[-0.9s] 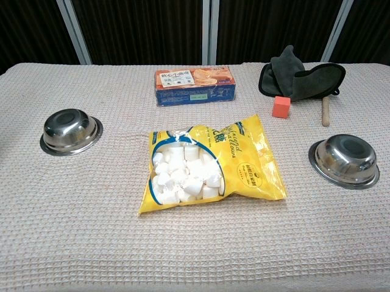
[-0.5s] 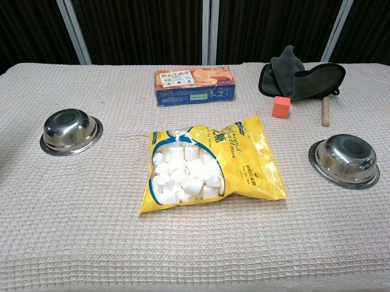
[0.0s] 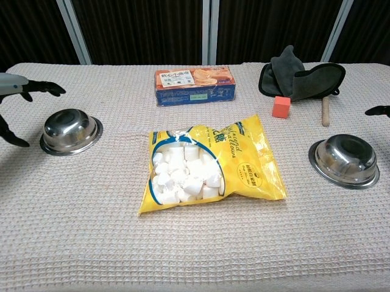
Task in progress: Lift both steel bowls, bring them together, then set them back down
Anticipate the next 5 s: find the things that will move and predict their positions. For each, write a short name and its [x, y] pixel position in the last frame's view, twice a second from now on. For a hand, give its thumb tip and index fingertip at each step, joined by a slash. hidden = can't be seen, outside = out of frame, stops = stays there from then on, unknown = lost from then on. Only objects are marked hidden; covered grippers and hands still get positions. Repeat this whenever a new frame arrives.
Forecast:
steel bowl: [71, 132] [71, 132] [71, 126] [71, 96] [85, 35] [141, 2] [143, 0] hidden [127, 0] [69, 11] [46, 56]
steel bowl: [344, 161] [344, 161] [342, 155] [343, 130] [338, 61] [256, 8] [187, 6] [191, 3] [175, 0] [248, 25] [343, 82]
left robot hand: [29, 145]/[60, 95] [45, 141]/[74, 96] [59, 142]/[85, 101] [62, 112]/[83, 71] [80, 40]/[93, 23] outside outside outside outside [38, 17]/[37, 0] [44, 64]/[47, 31]
right robot hand: [389, 175]/[366, 113] [363, 184]/[338, 128] [356, 179]/[333, 124] [352, 157]/[337, 100] [328, 85]/[333, 36] [242, 12]/[249, 0] [175, 13]/[188, 0] [183, 9]/[197, 0] [168, 1]/[184, 0] [240, 53]/[255, 6] [345, 115]/[338, 56]

